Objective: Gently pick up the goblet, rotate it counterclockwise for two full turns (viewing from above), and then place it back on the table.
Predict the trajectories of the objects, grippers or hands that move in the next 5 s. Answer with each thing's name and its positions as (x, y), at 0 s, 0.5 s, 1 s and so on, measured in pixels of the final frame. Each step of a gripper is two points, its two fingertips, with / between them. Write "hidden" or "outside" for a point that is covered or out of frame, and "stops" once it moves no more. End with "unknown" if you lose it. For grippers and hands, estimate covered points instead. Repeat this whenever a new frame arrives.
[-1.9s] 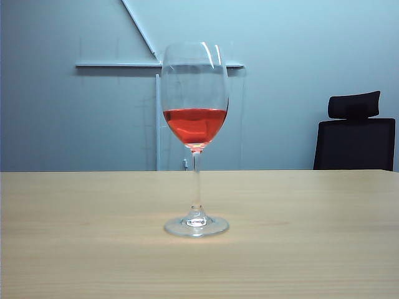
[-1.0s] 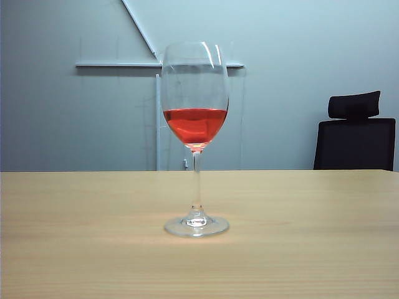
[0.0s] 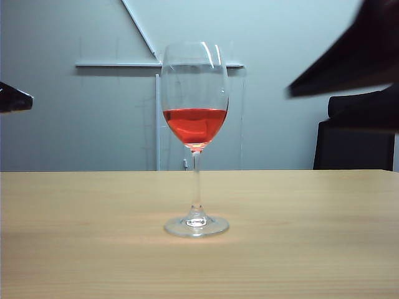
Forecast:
goblet with red liquid: (196, 136) (196, 136) (196, 136) (196, 136) (196, 136) (196, 136) (196, 136) (189, 136) (186, 136) (185, 133) (185, 131)
robot's right gripper: (285, 93)/(325, 124) (218, 138)/(257, 152) (188, 142)/(225, 153) (178, 145)/(214, 156) (166, 149)/(204, 160) (170, 151)/(204, 160) (175, 152)/(200, 159) (168, 158)/(189, 164) (173, 156)/(188, 161) (178, 157)/(184, 159) (179, 157)/(183, 158)

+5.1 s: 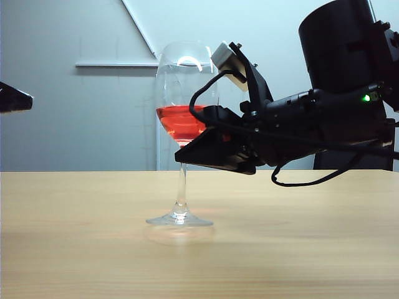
goblet with red liquid: (185, 130) (184, 117) (183, 103) (187, 92) (191, 84) (193, 82) (195, 83) (192, 83) (182, 84) (185, 89) (214, 101)
robot's right gripper: (179, 157)/(183, 158) (180, 155)/(183, 156) (179, 132)/(181, 132) (180, 127)/(182, 128) (189, 113)/(191, 113) (190, 115)/(193, 116) (191, 115)/(194, 115) (191, 114)/(193, 115) (179, 117)/(181, 117) (180, 122)/(182, 123) (213, 127)/(215, 128)

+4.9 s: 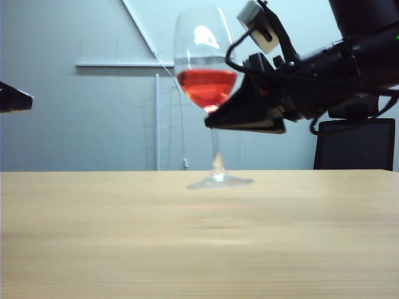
goblet with red liquid: (210, 95) (232, 118) (249, 119) (261, 108) (258, 81) (239, 48) (210, 26) (212, 39) (212, 61) (226, 93) (252, 120)
robot's right gripper: (207, 121)/(209, 123) (231, 142)/(233, 143) (252, 145)/(254, 146) (258, 128)/(261, 129) (252, 99)/(255, 101) (231, 67)/(233, 69) (203, 44)/(204, 47) (205, 57)/(206, 60) (208, 77)/(209, 80) (225, 117)/(226, 119) (256, 144)/(259, 145)

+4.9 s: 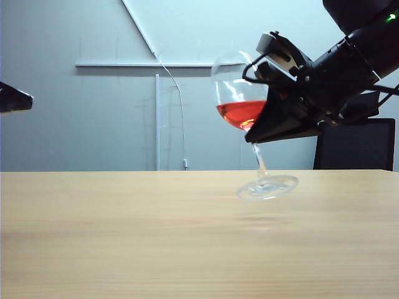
goblet with red liquid: (248, 122) (269, 112) (242, 89) (206, 51) (208, 76) (211, 98) (205, 62) (204, 61) (197, 85) (190, 111) (189, 115)
robot's right gripper: (248, 139)/(250, 140) (267, 129)/(270, 130) (237, 103)/(239, 105) (201, 65)/(202, 68) (198, 83)/(199, 86) (215, 124)/(217, 125) (202, 85)/(204, 86) (202, 87)/(204, 88) (194, 115)/(196, 115) (188, 144)/(190, 144) (187, 142)/(189, 143)

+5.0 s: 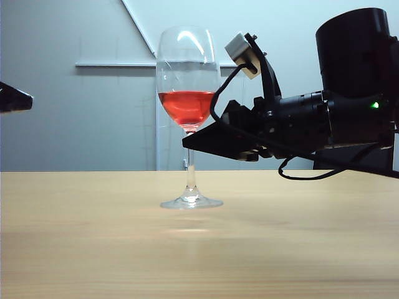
goblet with red liquid: (190, 114) (186, 127) (188, 133) (192, 135) stops
robot's left gripper: (30, 103)/(30, 103) (30, 103)/(30, 103) (30, 103)/(30, 103) (30, 103)/(30, 103) (30, 103)/(30, 103) (29, 103)/(29, 103) outside outside outside stops
robot's right gripper: (187, 142)/(189, 142) (183, 152)/(185, 152) (189, 161)/(191, 161) (188, 165)/(191, 164) (187, 176)/(206, 174) (201, 175)/(224, 173) (254, 153)/(261, 153) (303, 142)/(303, 142) (314, 144)/(314, 144) stops

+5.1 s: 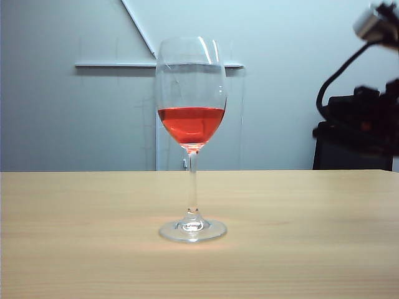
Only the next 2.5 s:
robot's right gripper: (317, 134)/(317, 134) outside outside outside outside outside

